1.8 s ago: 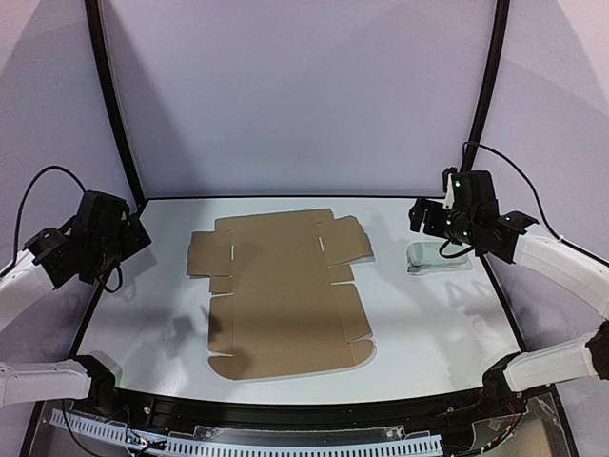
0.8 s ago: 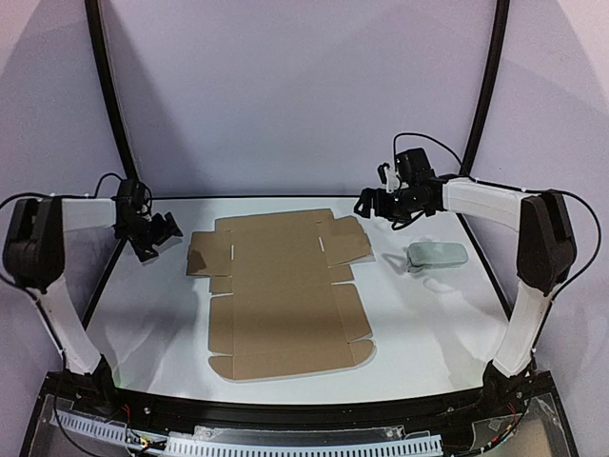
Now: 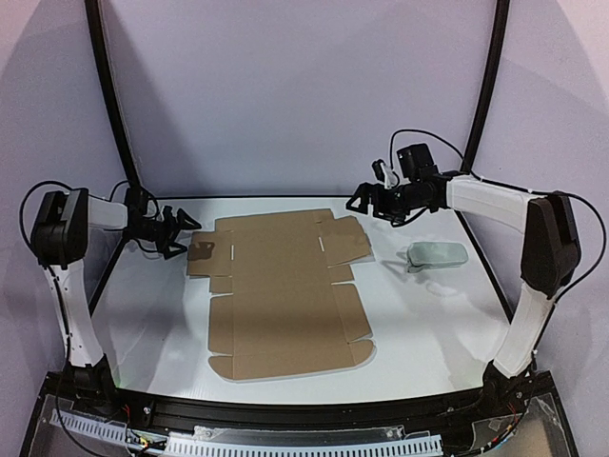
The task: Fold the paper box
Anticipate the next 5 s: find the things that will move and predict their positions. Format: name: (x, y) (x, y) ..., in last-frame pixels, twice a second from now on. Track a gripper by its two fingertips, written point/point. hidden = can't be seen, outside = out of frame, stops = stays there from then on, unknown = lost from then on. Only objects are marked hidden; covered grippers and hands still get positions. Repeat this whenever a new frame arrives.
brown cardboard box blank: (284, 290) (289, 290) (295, 290) (295, 287) (293, 284) (293, 287) (295, 286) (299, 287) (307, 297) (312, 286) (312, 271)
left gripper: (202, 227)/(187, 249) (210, 231)/(201, 245) (218, 236)/(214, 241) (223, 218)/(221, 221) (225, 200)/(224, 204) (223, 204)/(222, 207) (224, 202)/(223, 206) (224, 204)/(224, 209) (235, 215)/(234, 219) (238, 203)/(233, 207) (224, 175)/(213, 185)
right gripper: (345, 207)/(373, 216) (350, 200)/(376, 210) (354, 193)/(378, 203) (356, 183)/(385, 197) (350, 183)/(379, 196) (329, 205)/(341, 208) (323, 205)/(332, 207) (320, 200)/(324, 202) (325, 207)/(329, 206) (324, 204)/(327, 199) (320, 195)/(322, 189)

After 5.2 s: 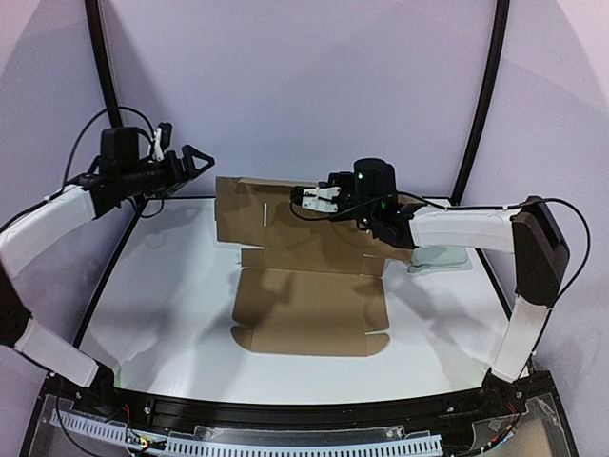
brown cardboard box blank: (311, 265) (313, 271) (312, 274) (310, 278) (306, 283) (304, 282) (304, 279) (305, 276) (306, 273) (305, 269) (305, 267)
left gripper: (214, 161)/(200, 174) (260, 166)/(238, 182) (266, 174)/(245, 192) (272, 182)/(252, 201) (277, 176)/(259, 202) (274, 188)/(255, 211) (268, 206)/(253, 224) (262, 226)/(253, 237) (255, 245)/(252, 251) (256, 251)/(254, 255) (254, 254)/(252, 258)
right gripper: (318, 190)/(320, 184) (314, 193)/(316, 187) (313, 195)/(315, 189) (311, 198)/(313, 191) (312, 203)/(315, 196) (310, 202)/(313, 195) (310, 201)/(313, 194) (311, 200)/(314, 194) (313, 200)/(316, 193) (315, 194)/(318, 188) (312, 194)/(316, 188)

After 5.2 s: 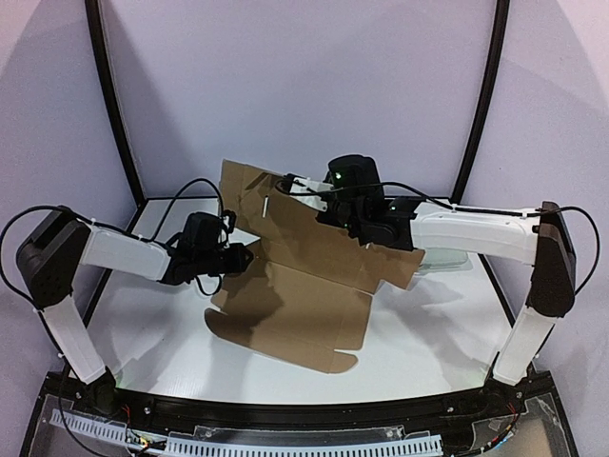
left gripper: (253, 255)/(251, 259) (268, 251)/(266, 255) (278, 250)/(276, 253) (259, 254)/(253, 271) (220, 243)/(217, 266) (210, 249)/(210, 271) (210, 228)/(208, 248) (210, 210)/(197, 230) (213, 205)/(190, 226) (226, 216)/(204, 239) (233, 232)/(217, 249)
right gripper: (311, 194)/(315, 188) (306, 197)/(310, 190) (305, 199)/(308, 192) (310, 195)/(314, 189) (311, 189)/(313, 182) (304, 205)/(306, 197) (301, 217)/(303, 210) stops

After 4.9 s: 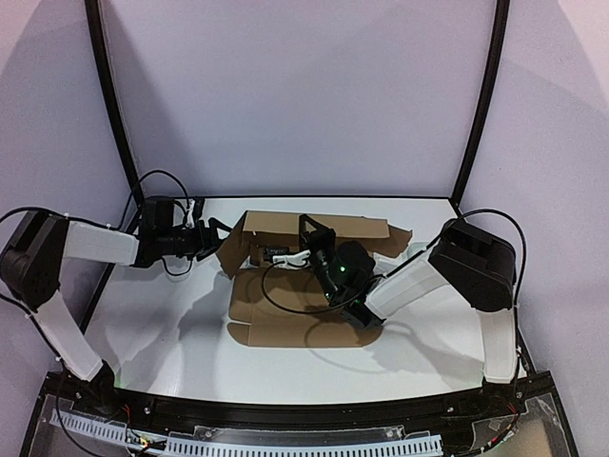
left gripper: (233, 231)/(217, 249) (235, 228)/(218, 246) (240, 221)/(223, 239) (245, 227)/(228, 243) (249, 250)/(237, 258) (256, 254)/(249, 261) (244, 238)/(235, 252) (207, 229)/(196, 252) (199, 232)/(188, 241) (233, 231)/(229, 250) (247, 242)/(243, 253)
right gripper: (300, 221)/(303, 214) (299, 216)/(301, 210) (300, 210)/(302, 203) stops

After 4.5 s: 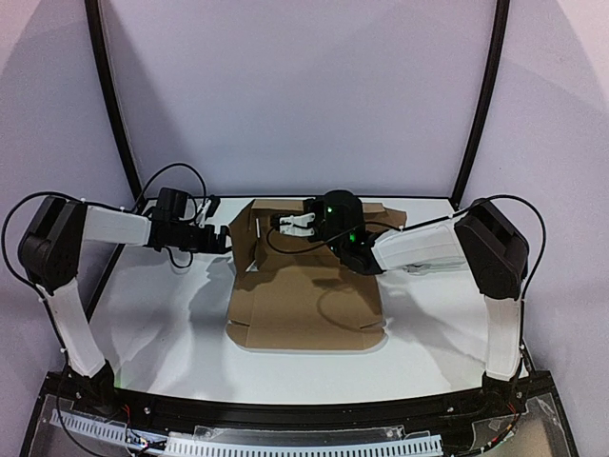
brown cardboard box blank: (308, 272) (310, 273) (311, 273) (311, 273) (311, 272) (310, 272) (311, 273) (313, 274) (316, 275) (317, 272) (328, 269)
left gripper: (235, 231)/(232, 250) (248, 242)/(244, 253) (259, 250)/(255, 255) (265, 249)/(260, 253) (269, 244)/(265, 249) (271, 237)/(267, 243) (272, 231)/(269, 237) (276, 228)/(273, 235) (275, 233)/(273, 238) (267, 234)/(264, 239) (271, 236)/(268, 240)
right gripper: (304, 207)/(305, 200) (304, 207)/(305, 200) (304, 207)/(306, 200) (304, 207)/(306, 200) (306, 207)/(307, 200) (307, 208)/(309, 201) (308, 208)/(310, 201) (312, 208)/(314, 201) (314, 208)/(316, 201) (313, 203)/(313, 194) (307, 231)/(314, 232)

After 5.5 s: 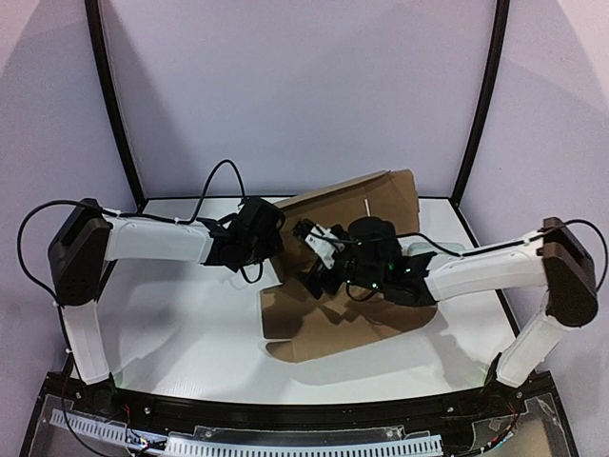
brown cardboard box blank: (344, 265) (340, 272) (335, 280) (332, 284) (329, 285) (326, 278) (324, 269) stops
left gripper: (284, 238)/(281, 243) (277, 239)/(275, 244) (271, 241)/(268, 246) (268, 242)/(266, 246) (269, 241)/(267, 245) (273, 236)/(271, 240) (277, 229)/(275, 233) (277, 227)/(275, 231) (275, 227)/(273, 231) (276, 225)/(274, 229) (267, 210)/(265, 216)
right gripper: (299, 277)/(317, 298) (340, 260)/(351, 274) (384, 241)/(388, 249) (407, 232)/(408, 237) (412, 232)/(413, 236) (415, 228)/(415, 232) (417, 222)/(417, 227) (419, 219)/(419, 224) stops

